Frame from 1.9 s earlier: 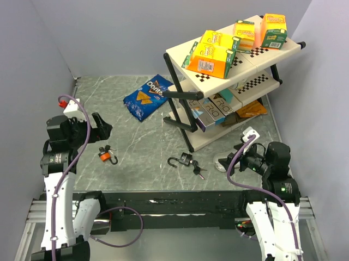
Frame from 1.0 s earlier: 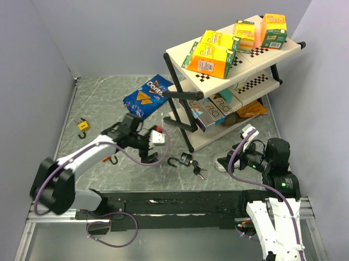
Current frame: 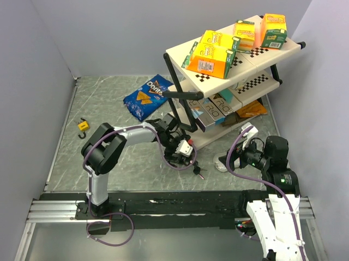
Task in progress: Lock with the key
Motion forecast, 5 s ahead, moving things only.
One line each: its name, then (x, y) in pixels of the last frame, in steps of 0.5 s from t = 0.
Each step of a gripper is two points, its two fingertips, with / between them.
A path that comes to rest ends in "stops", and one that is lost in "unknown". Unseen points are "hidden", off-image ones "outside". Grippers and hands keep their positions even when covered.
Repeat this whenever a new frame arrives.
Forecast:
black padlock: (181, 160) (180, 162) (177, 165) (173, 169) (160, 161) (146, 152) (134, 151) (130, 152) (129, 151) stops
large black-headed key bunch: (198, 169) (197, 170) (195, 171) (193, 172) (179, 162) (165, 152) (153, 151) (149, 153) hidden (150, 151) (150, 151)
robot's left gripper: (185, 149)/(178, 163) (186, 156)/(181, 165) (183, 159)/(178, 170) (181, 162)/(178, 170) (168, 154)/(166, 166) (153, 146)/(154, 158) (137, 145)/(140, 157) (135, 147)/(138, 159) (133, 144)/(136, 156) (132, 142)/(135, 155) (131, 142)/(134, 154)
robot's right gripper: (219, 157)/(234, 146) (220, 157)/(234, 146) (219, 157)/(234, 146) (218, 158)/(232, 147) (215, 161)/(226, 147) (203, 175)/(207, 156) (172, 162)/(178, 145) (153, 164)/(157, 142) (136, 158)/(144, 142) (131, 156)/(136, 147) (131, 153)/(134, 149)

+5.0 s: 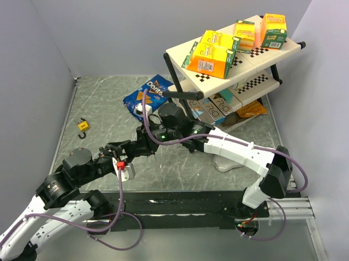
black padlock: (127, 151) (132, 148) (131, 148) (131, 152) (133, 154) (135, 155) (136, 157) (138, 163) (143, 162) (148, 157) (149, 155)
large black-headed key bunch: (150, 151) (155, 149) (154, 149) (153, 150) hidden hidden hidden (156, 160) (161, 160) (167, 153) (168, 152)
robot's left gripper: (131, 142)/(134, 154) (120, 138)/(131, 159) (113, 147)/(123, 166) (124, 155)/(129, 172) (126, 157)/(131, 172) (132, 155)/(136, 166) (134, 160)/(135, 161) (132, 166)/(133, 167) (138, 165)/(138, 166) (143, 161)/(144, 162) (146, 158)/(147, 159)
robot's right gripper: (131, 153)/(134, 149) (137, 149)/(139, 146) (135, 147)/(137, 145) (137, 152)/(137, 147) (140, 155)/(139, 149) (142, 156)/(140, 149) (143, 156)/(141, 150) (144, 154)/(140, 135) (153, 161)/(150, 141) (159, 165)/(154, 145) (157, 163)/(154, 151)

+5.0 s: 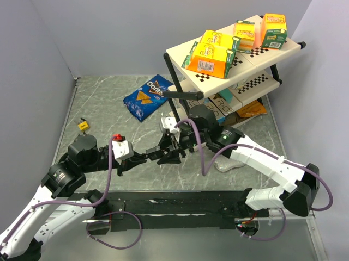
black padlock: (149, 155) (152, 154) (152, 154) (152, 153) (153, 153) (154, 153) (155, 151) stops
robot's left gripper: (146, 158)/(147, 159) (148, 158)/(149, 159) (150, 157)/(150, 158) (147, 155)/(149, 164) (147, 153)/(149, 163) (151, 160)/(151, 161) (153, 159)/(153, 160) (156, 157)/(156, 157) (158, 156)/(158, 157) (158, 155)/(158, 156) (156, 157)/(156, 157)
robot's right gripper: (157, 163)/(154, 151) (156, 162)/(154, 153) (156, 161)/(154, 153) (155, 159)/(154, 151) (155, 158)/(154, 150) (157, 159)/(155, 152) (157, 158)/(155, 150) stops

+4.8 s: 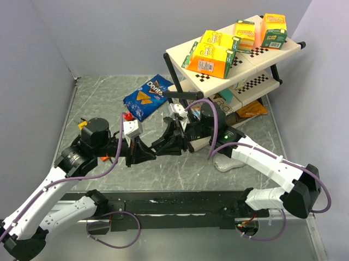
black padlock: (155, 148) (155, 151) (155, 154) (155, 157) (154, 160) (152, 163) (151, 164) (151, 164) (150, 163) (146, 159) (132, 143)
large black-headed key bunch: hidden hidden (173, 154) (175, 157) (174, 160) (170, 165) (171, 164) (170, 165) (173, 165) (178, 160) (169, 154)
robot's left gripper: (158, 156)/(158, 156) (154, 156)/(154, 157) (152, 158)/(152, 158) (152, 160)/(152, 161) (149, 165)/(149, 166) (147, 167)/(147, 168) (148, 167)/(148, 168) (148, 167)/(148, 167) (148, 164)/(148, 165) (142, 169)/(142, 169) (134, 148)/(135, 148)
robot's right gripper: (154, 155)/(152, 148) (161, 167)/(158, 152) (171, 162)/(169, 149) (169, 155)/(169, 151) (176, 154)/(176, 154) (179, 160)/(178, 151) (170, 166)/(169, 158) (168, 163)/(168, 161) (171, 161)/(171, 161) (181, 157)/(181, 156) (168, 153)/(168, 152)

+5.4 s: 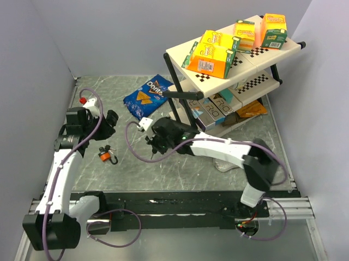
black padlock: (111, 120) (111, 121) (115, 132) (121, 146) (125, 159) (126, 162) (127, 162) (128, 162) (134, 156) (149, 140) (150, 132)
large black-headed key bunch: (154, 150) (160, 141) stops
robot's left gripper: (114, 130)/(114, 130) (112, 130)/(113, 130) (114, 130)/(115, 130) (116, 145)/(117, 146) (123, 158)/(123, 158) (125, 157)/(125, 157) (126, 158)/(126, 159) (126, 158)/(126, 159) (126, 148)/(126, 164) (113, 136)/(120, 155) (92, 128)/(110, 133)
robot's right gripper: (155, 146)/(156, 146) (159, 137)/(160, 136) (151, 143)/(159, 132) (148, 149)/(155, 135) (134, 153)/(139, 138) (132, 170)/(136, 156) (132, 171)/(136, 159) (132, 170)/(136, 161) (134, 167)/(137, 159) (150, 148)/(157, 143) (144, 133)/(154, 129)

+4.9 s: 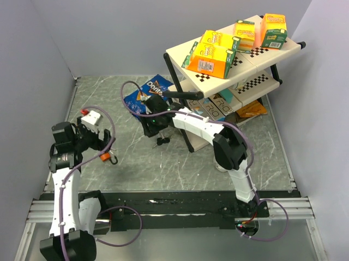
black padlock: (151, 129) (147, 138) stops
orange padlock with keys: (108, 155) (108, 155) (108, 155) (108, 155) (108, 155) (108, 155) (108, 155) (108, 155) (110, 150) (110, 145) (105, 136)
robot's left gripper: (98, 130)/(114, 138) (81, 124)/(99, 122) (78, 126)/(95, 123) (73, 123)/(89, 123) (82, 136)/(91, 148) (103, 147)/(99, 164) (108, 152)/(102, 165) (109, 152)/(104, 162) (112, 143)/(110, 151) (110, 144)/(109, 156) (110, 145)/(110, 152)
robot's right gripper: (146, 135)/(156, 130) (141, 140)/(152, 137) (142, 144)/(155, 140) (136, 143)/(152, 137) (128, 133)/(142, 119) (140, 158)/(145, 139) (144, 160)/(148, 142) (146, 159)/(151, 141) (146, 156)/(151, 139) (144, 156)/(149, 140) (143, 155)/(148, 138)

